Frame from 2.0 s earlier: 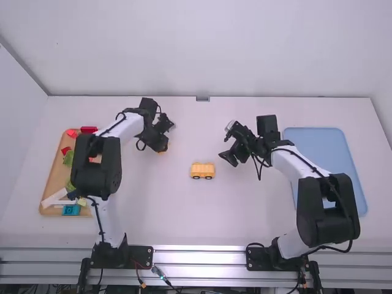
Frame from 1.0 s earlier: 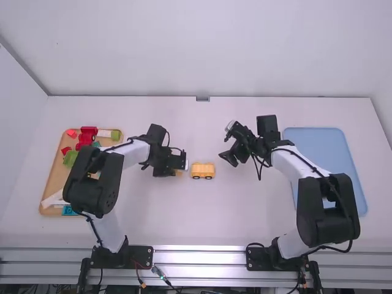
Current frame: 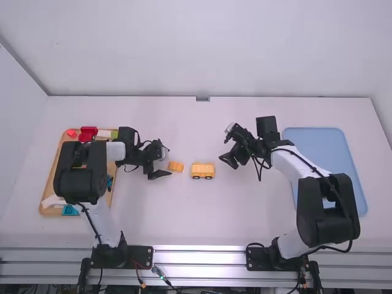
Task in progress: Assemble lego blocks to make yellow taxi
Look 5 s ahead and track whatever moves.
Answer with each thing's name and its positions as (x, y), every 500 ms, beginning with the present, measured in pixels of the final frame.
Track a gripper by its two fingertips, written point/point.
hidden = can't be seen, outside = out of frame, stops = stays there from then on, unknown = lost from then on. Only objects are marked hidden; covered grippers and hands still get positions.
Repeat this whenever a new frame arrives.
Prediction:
small yellow lego block: (176, 167) (176, 167) (176, 167) (176, 167) (176, 168) (176, 165) (176, 162) (183, 162) (195, 163) (199, 164) (201, 166)
robot's left gripper: (170, 151)/(171, 173) (176, 156)/(175, 175) (176, 159)/(175, 178) (175, 164)/(175, 171) (175, 164)/(175, 172) (176, 166)/(175, 172) (174, 162)/(174, 168) (183, 159)/(182, 166) (195, 159)/(194, 165) (200, 163)/(200, 169) (201, 164)/(201, 171)
robot's right gripper: (220, 157)/(232, 139) (219, 157)/(231, 139) (218, 158)/(230, 140) (218, 159)/(230, 140) (218, 159)/(230, 141) (218, 159)/(230, 141) (216, 163)/(225, 143) (207, 179)/(209, 157) (205, 183)/(206, 162) (204, 179)/(205, 164) (204, 178)/(204, 165)

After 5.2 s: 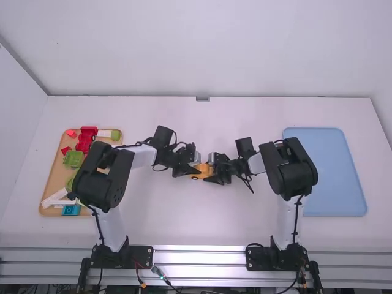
robot's left gripper: (201, 165)/(200, 172) (201, 165)/(201, 172) (200, 168)/(200, 174) (202, 168)/(202, 175) (202, 169)/(202, 175) (202, 170)/(201, 177) (202, 170)/(202, 177) (201, 170)/(201, 177) (201, 170)/(201, 176) (201, 169)/(201, 180) (202, 169)/(201, 184)

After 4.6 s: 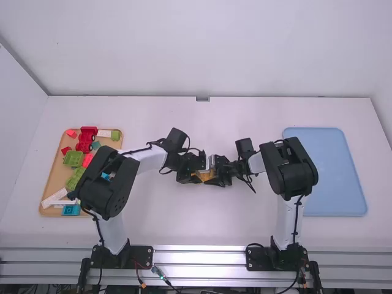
small yellow lego block: (203, 173) (203, 173) (208, 163) (224, 150) (289, 132) (316, 146) (312, 164) hidden hidden hidden (314, 165)
yellow lego car base: (202, 176) (202, 176) (207, 168) (223, 156) (286, 137) (312, 150) (309, 166) hidden hidden hidden (309, 167)
robot's left gripper: (202, 170)/(201, 182) (202, 168)/(201, 184) (186, 145)/(188, 168) (162, 126)/(172, 145) (146, 122)/(165, 133) (144, 120)/(163, 131) (145, 126)/(164, 135) (143, 118)/(166, 127) (134, 108)/(159, 116) (115, 125)/(133, 126) (121, 153)/(129, 153)
robot's right gripper: (205, 181)/(205, 168) (205, 181)/(205, 168) (205, 180)/(205, 167) (221, 158)/(225, 146) (287, 143)/(298, 135) (308, 161)/(321, 160) (303, 165)/(325, 168) (290, 141)/(315, 139) (269, 122)/(295, 116) (278, 125)/(297, 124) (279, 153)/(288, 153)

